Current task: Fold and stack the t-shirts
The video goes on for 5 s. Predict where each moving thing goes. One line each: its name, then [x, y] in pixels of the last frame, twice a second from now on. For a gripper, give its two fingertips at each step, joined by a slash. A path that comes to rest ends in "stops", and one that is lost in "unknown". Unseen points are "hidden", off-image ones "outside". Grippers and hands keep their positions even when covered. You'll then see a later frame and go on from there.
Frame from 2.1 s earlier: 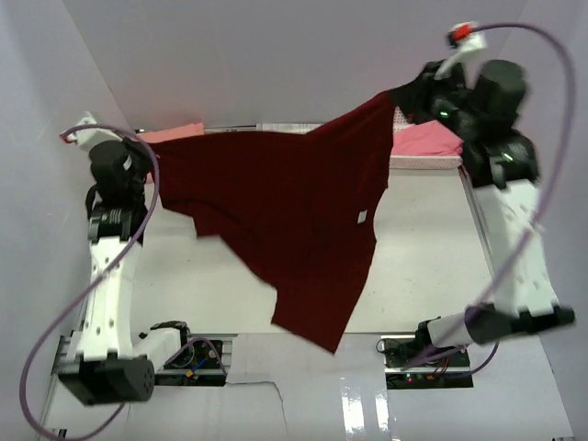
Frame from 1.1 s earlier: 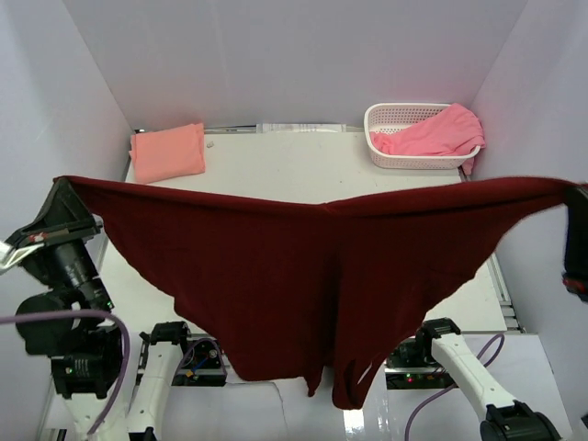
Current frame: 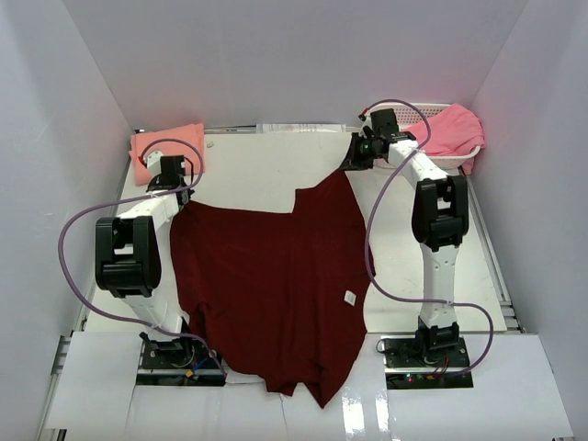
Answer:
dark red t-shirt: [277, 277] [276, 259] [276, 254] [276, 249] stops
robot's left gripper: [177, 196]/[177, 196] [174, 185]/[174, 185] [180, 182]/[180, 182] [184, 164]/[184, 164] [189, 161]/[189, 161] [190, 160]/[190, 160] [190, 162]/[190, 162] [187, 164]/[187, 164] [184, 166]/[184, 166] [183, 166]/[183, 166] [178, 171]/[178, 171]
robot's right gripper: [342, 168]/[342, 168] [352, 152]/[352, 152] [353, 142]/[353, 142] [333, 147]/[333, 147] [335, 150]/[335, 150] [340, 153]/[340, 153] [343, 147]/[343, 147] [346, 150]/[346, 150] [348, 156]/[348, 156] [354, 147]/[354, 147] [355, 163]/[355, 163]

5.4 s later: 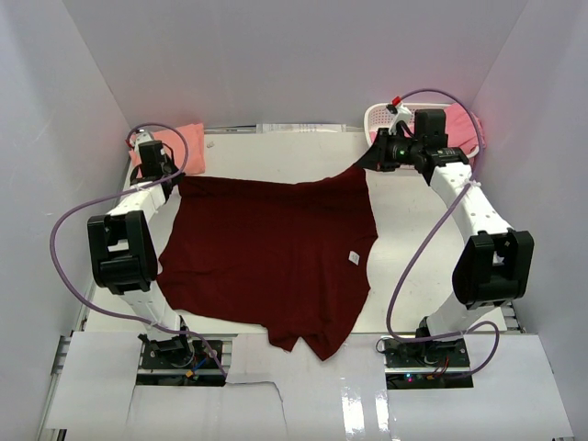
dark red t-shirt: [272, 251] [272, 253] [272, 256] [272, 261] [271, 265] [270, 269] stops
robot's left gripper: [175, 175]/[175, 175] [172, 172]/[172, 172] [172, 178]/[172, 178] [169, 186]/[169, 186] [169, 201]/[169, 201] [174, 220]/[174, 220] [163, 245]/[181, 229] [152, 206]/[174, 189] [168, 206]/[189, 192] [174, 203]/[191, 193] [175, 207]/[189, 199]
robot's right gripper: [358, 163]/[358, 163] [360, 169]/[360, 169] [358, 179]/[358, 179] [358, 195]/[358, 195] [355, 215]/[355, 215] [357, 241]/[357, 241] [355, 251]/[369, 254] [352, 235]/[367, 238] [356, 218]/[371, 220] [367, 220]/[373, 222] [368, 217]/[368, 217]

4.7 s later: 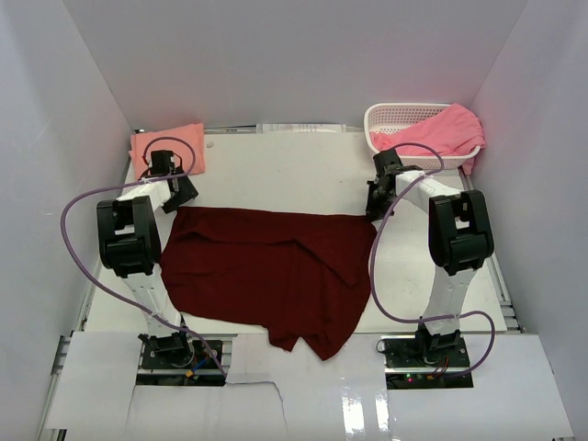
dark red t-shirt: [269, 272] [271, 269] [274, 260] [275, 250] [275, 239] stops
robot's left gripper: [175, 207]/[192, 197] [177, 206]/[186, 201] [180, 205]/[180, 205] [175, 197]/[175, 197] [176, 193]/[177, 193] [157, 180]/[170, 170] [166, 183]/[179, 173] [193, 180]/[206, 173] [198, 185]/[211, 178] [196, 198]/[207, 192] [182, 198]/[192, 193]
robot's right gripper: [369, 220]/[369, 220] [366, 213]/[366, 213] [362, 199]/[362, 199] [363, 187]/[363, 187] [359, 177]/[359, 177] [356, 176]/[359, 176] [344, 173]/[353, 175] [325, 172]/[334, 173] [333, 183]/[333, 183] [338, 186]/[338, 186] [338, 185]/[338, 185]

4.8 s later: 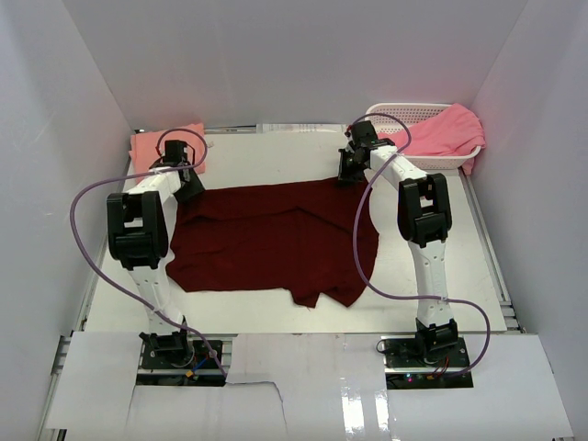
dark red t-shirt: [277, 238] [275, 237] [273, 236] [270, 235] [270, 235] [278, 233] [286, 231] [289, 231] [289, 233] stops
robot's left gripper: [188, 199]/[198, 194] [174, 200]/[185, 195] [156, 203]/[166, 197] [147, 202]/[158, 195] [147, 203]/[158, 196] [145, 209]/[156, 200] [139, 205]/[148, 190] [191, 179]/[204, 168] [218, 190]/[232, 180] [211, 203]/[224, 193] [173, 199]/[187, 187]
robot's right gripper: [338, 185]/[338, 185] [338, 185]/[338, 185] [338, 185]/[338, 185] [338, 185]/[338, 185] [341, 184]/[341, 184] [347, 183]/[347, 183] [359, 182]/[359, 182] [363, 185]/[363, 185] stops

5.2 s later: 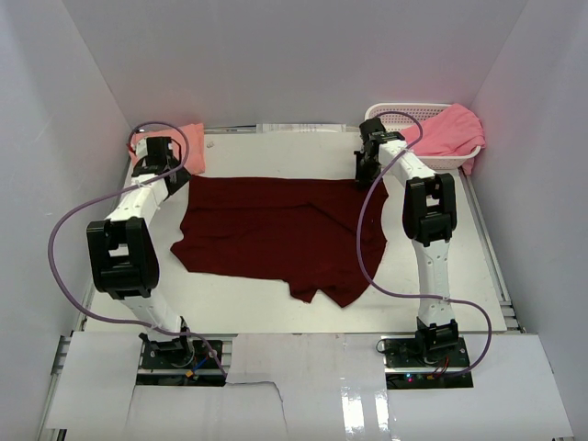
robot's left gripper: [169, 192]/[184, 180] [253, 178]/[268, 171] [292, 197]/[306, 191] [306, 196]/[320, 189] stops
robot's right gripper: [360, 189]/[360, 189] [360, 197]/[360, 197] [347, 188]/[357, 189] [334, 200]/[345, 202] [331, 201]/[341, 203] [329, 203]/[337, 204] [328, 204]/[329, 204] [325, 210]/[325, 210] [317, 220]/[317, 220] [305, 235]/[308, 238] [312, 208]/[317, 209]

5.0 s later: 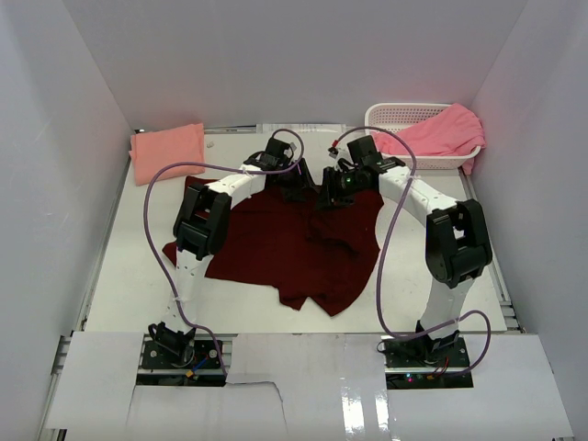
robot's left gripper: [306, 200]/[319, 193] [304, 200]/[318, 193] [304, 201]/[318, 194] [304, 202]/[317, 195] [303, 202]/[316, 194] [303, 202]/[316, 195] [303, 202]/[316, 194] [303, 201]/[317, 194] [298, 196]/[312, 187] [207, 195]/[224, 186] [207, 205]/[224, 198]
robot's right gripper: [314, 210]/[319, 210] [312, 243]/[321, 239] [311, 246]/[319, 242] [303, 239]/[311, 236] [308, 239]/[308, 239] [304, 240]/[304, 240] [289, 238]/[297, 235] [303, 225]/[315, 222] [328, 203]/[340, 200] [335, 203]/[347, 201] [341, 206]/[353, 204]

